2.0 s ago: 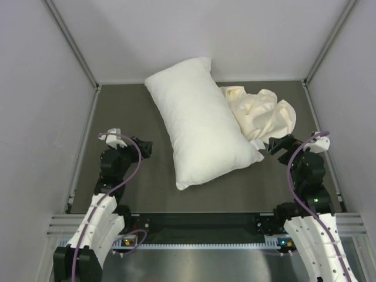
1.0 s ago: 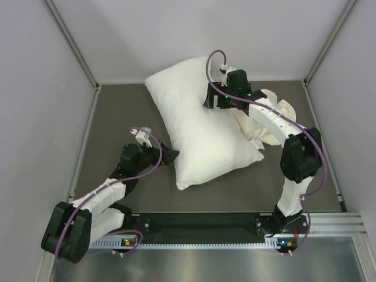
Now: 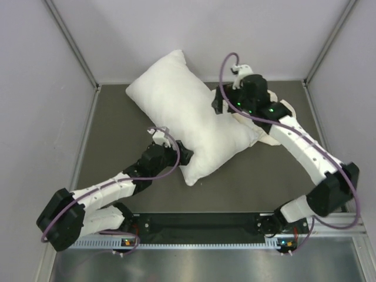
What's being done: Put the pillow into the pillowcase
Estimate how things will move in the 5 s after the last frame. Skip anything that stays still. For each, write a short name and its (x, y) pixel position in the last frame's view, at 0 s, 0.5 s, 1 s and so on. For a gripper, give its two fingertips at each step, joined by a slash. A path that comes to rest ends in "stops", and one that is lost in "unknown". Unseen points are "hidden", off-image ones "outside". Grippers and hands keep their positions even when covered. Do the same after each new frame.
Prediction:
white pillow: (189, 119) (188, 116) (178, 116) (166, 112) (165, 115) stops
cream pillowcase: (255, 115) (255, 115) (254, 115) (253, 115) (253, 115) (252, 118) (253, 134) (257, 146) stops
robot's left gripper: (176, 152)/(192, 152) (173, 142)/(191, 142) (155, 143)/(174, 141) (153, 146)/(172, 144) (162, 148)/(181, 146) (163, 142)/(182, 142) (189, 148)/(207, 152) (193, 146)/(211, 150) (188, 163)/(206, 168) (174, 158)/(194, 161) (134, 141)/(154, 134)
robot's right gripper: (212, 105)/(232, 100) (252, 129)/(272, 134) (224, 138)/(240, 140) (188, 120)/(207, 119) (235, 105)/(257, 107) (250, 131)/(250, 131) (267, 152)/(269, 152) (250, 139)/(272, 142) (234, 138)/(252, 139) (237, 152)/(254, 153) (227, 124)/(247, 125)

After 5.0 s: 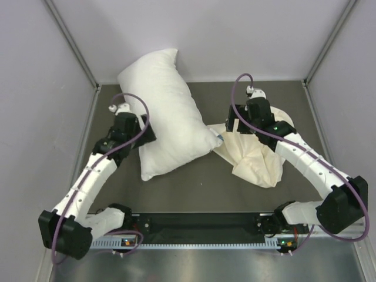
white pillow: (165, 116) (165, 116) (165, 117) (131, 142) (130, 143) stops
cream pillowcase: (257, 146) (257, 146) (257, 146) (255, 146) (255, 146) (254, 145) (248, 138) (252, 133) (255, 138) (252, 145) (236, 151)
robot's left gripper: (134, 141)/(154, 134) (128, 124)/(139, 111) (145, 109)/(145, 109) (111, 127)/(112, 126) (109, 129)/(125, 115) (110, 123)/(130, 113) (154, 120)/(172, 118) (192, 124)/(209, 131) (200, 120)/(216, 127) (233, 143)/(233, 143) (175, 146)/(175, 146)
robot's right gripper: (227, 124)/(247, 125) (225, 127)/(245, 127) (224, 130)/(243, 130) (224, 137)/(243, 137) (227, 146)/(244, 144) (239, 139)/(239, 139) (244, 96)/(244, 96) (246, 92)/(246, 92) (256, 104)/(256, 104) (283, 115)/(283, 115) (231, 87)/(231, 87)

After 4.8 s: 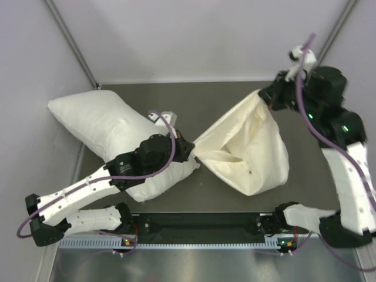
cream pillowcase: (248, 147) (219, 156) (204, 162) (200, 164) (200, 164) (202, 156) (221, 146) (247, 145) (270, 128) (325, 166) (290, 163)
robot's left gripper: (194, 145)/(194, 145) (166, 147)/(166, 147) (145, 147)/(145, 147) (143, 154)/(143, 154) (142, 155)/(142, 155) (144, 156)/(144, 156) (164, 154)/(164, 154) (198, 161)/(198, 161) (224, 147)/(224, 147) (281, 169)/(281, 169) (235, 172)/(235, 172)
robot's right gripper: (258, 91)/(258, 91) (227, 91)/(234, 89) (218, 134)/(231, 131) (189, 138)/(202, 133) (182, 139)/(192, 136) (209, 126)/(209, 126) (257, 103)/(257, 103) (314, 85)/(314, 85) (313, 61)/(313, 61) outside (315, 53)/(315, 53)

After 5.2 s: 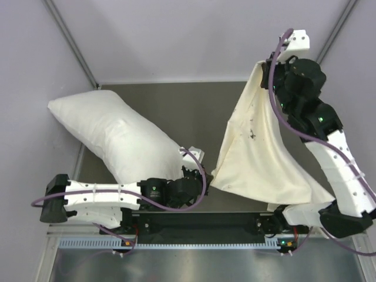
white pillow: (128, 146) (128, 146) (126, 147) (126, 147) (125, 146) (118, 141) (118, 130) stops
cream pillowcase: (266, 157) (251, 162) stops
robot's left gripper: (212, 176)/(212, 176) (191, 174)/(191, 174) (180, 171)/(190, 171) (160, 153)/(177, 153) (155, 148)/(173, 154) (137, 145)/(137, 145) (143, 127)/(143, 127) (145, 124)/(145, 124) stops
robot's right gripper: (264, 63)/(264, 63) (227, 83)/(227, 83) (207, 84)/(220, 85) (212, 138)/(227, 135) (213, 150)/(230, 149) (241, 143)/(257, 148) (210, 133)/(222, 133) (196, 128)/(206, 127) (194, 132)/(204, 131) (197, 133)/(200, 132) (198, 133)/(198, 133)

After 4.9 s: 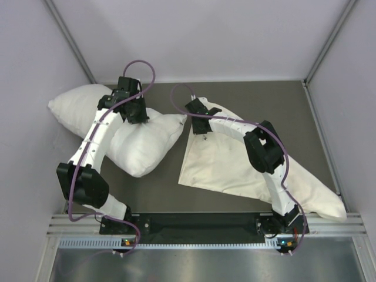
white pillow: (118, 127) (120, 127) (126, 126) (132, 125) (137, 128) (137, 128) (137, 129) (137, 129) (137, 132) (136, 135) (138, 125)
robot's left gripper: (145, 121)/(145, 121) (151, 121)/(151, 121) (166, 123)/(167, 123) (173, 116)/(174, 116) (184, 118)/(184, 118) (184, 118)/(184, 118) (183, 119)/(183, 119) (180, 120)/(187, 121) (173, 139)/(192, 144) (172, 160)/(190, 163) (184, 132)/(185, 132)
robot's right gripper: (198, 133)/(198, 133) (198, 130)/(198, 130) (198, 132)/(198, 132) (198, 133)/(198, 133) (201, 130)/(201, 130) (204, 140)/(216, 138) (204, 138)/(216, 137) (207, 136)/(207, 136) (204, 139)/(204, 139) (203, 142)/(203, 142) (204, 145)/(204, 145)

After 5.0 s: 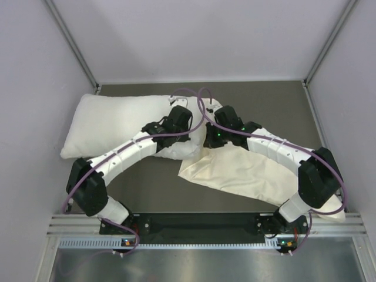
white pillow: (137, 125) (140, 128) (140, 128) (139, 126) (138, 124) (138, 124) (138, 125) (138, 125) (141, 128) (156, 143) (159, 147)
cream pillowcase: (253, 163) (256, 159) (257, 155) (257, 151) (255, 148) (254, 149) (254, 149) (253, 150) (252, 155) (254, 168) (255, 171)
robot's left gripper: (184, 134)/(185, 134) (192, 135)/(192, 135) (193, 132)/(193, 132) (189, 126)/(190, 125) (192, 123)/(193, 123) (180, 129)/(189, 128) (153, 135)/(167, 133) (152, 147)/(163, 146) (163, 141)/(163, 141) (175, 154)/(179, 155) (152, 139)/(166, 139)
robot's right gripper: (204, 145)/(204, 145) (198, 134)/(198, 134) (201, 130)/(201, 130) (201, 129)/(201, 129) (197, 131)/(197, 131) (201, 135)/(211, 134) (197, 144)/(211, 140) (202, 150)/(202, 150) (189, 148)/(189, 148) (197, 160)/(204, 157) (220, 146)/(233, 143)

